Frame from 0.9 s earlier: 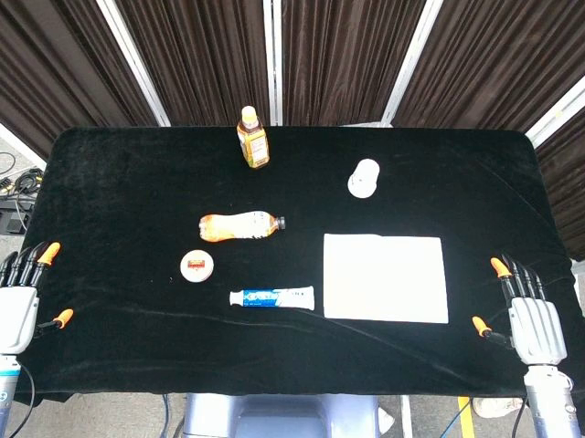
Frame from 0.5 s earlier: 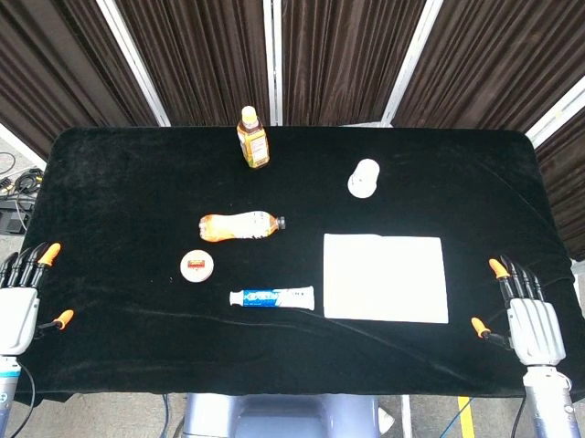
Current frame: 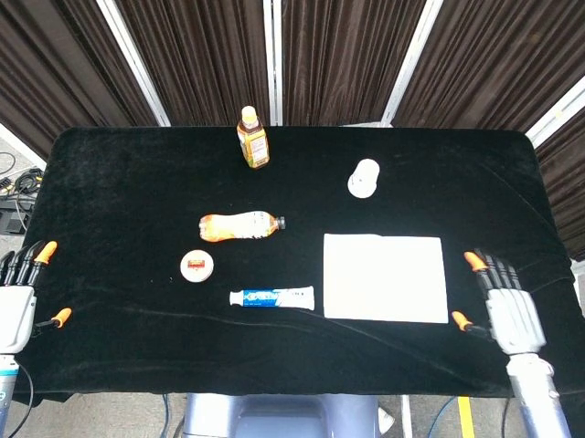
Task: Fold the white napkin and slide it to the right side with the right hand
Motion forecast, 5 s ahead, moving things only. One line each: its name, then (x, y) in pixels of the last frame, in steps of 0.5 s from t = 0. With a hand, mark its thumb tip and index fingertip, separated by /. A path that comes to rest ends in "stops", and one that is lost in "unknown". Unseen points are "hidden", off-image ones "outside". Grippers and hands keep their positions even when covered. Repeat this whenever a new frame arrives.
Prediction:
white napkin: (385, 278) (385, 278) (385, 278) (385, 278) (385, 278) (387, 275) (393, 267) (405, 260) (426, 258) (440, 266) (443, 268)
right robot hand: (454, 313)/(466, 254) (392, 324)/(394, 266) (353, 329)/(351, 273) (344, 322)/(346, 268) (339, 319)/(342, 267) (341, 313)/(346, 262) (350, 298)/(359, 251) (369, 284)/(384, 242) (427, 278)/(444, 235) (465, 281)/(486, 238) (469, 290)/(499, 240)

